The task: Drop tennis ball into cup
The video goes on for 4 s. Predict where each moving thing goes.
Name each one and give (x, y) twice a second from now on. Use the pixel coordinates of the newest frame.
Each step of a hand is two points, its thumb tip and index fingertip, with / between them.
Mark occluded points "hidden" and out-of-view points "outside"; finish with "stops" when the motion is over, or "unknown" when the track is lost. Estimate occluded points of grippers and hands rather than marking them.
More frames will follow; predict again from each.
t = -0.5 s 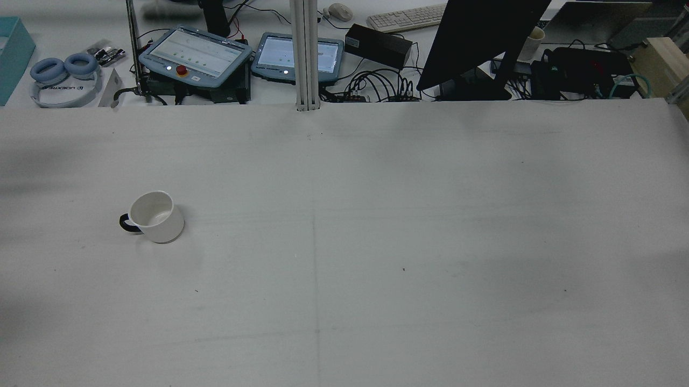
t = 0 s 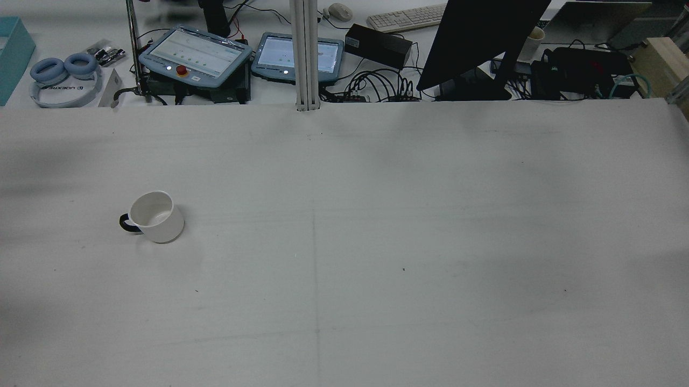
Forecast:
yellow tennis ball: hidden hidden hidden (148, 191) (137, 187) (127, 183) (129, 188) (145, 207) (154, 218)
black and white robot hand: outside outside outside (156, 202)/(190, 177) (145, 197)/(180, 173) (134, 193)/(170, 169) (135, 195)/(164, 168) (114, 172)/(145, 148) (100, 157)/(134, 135)

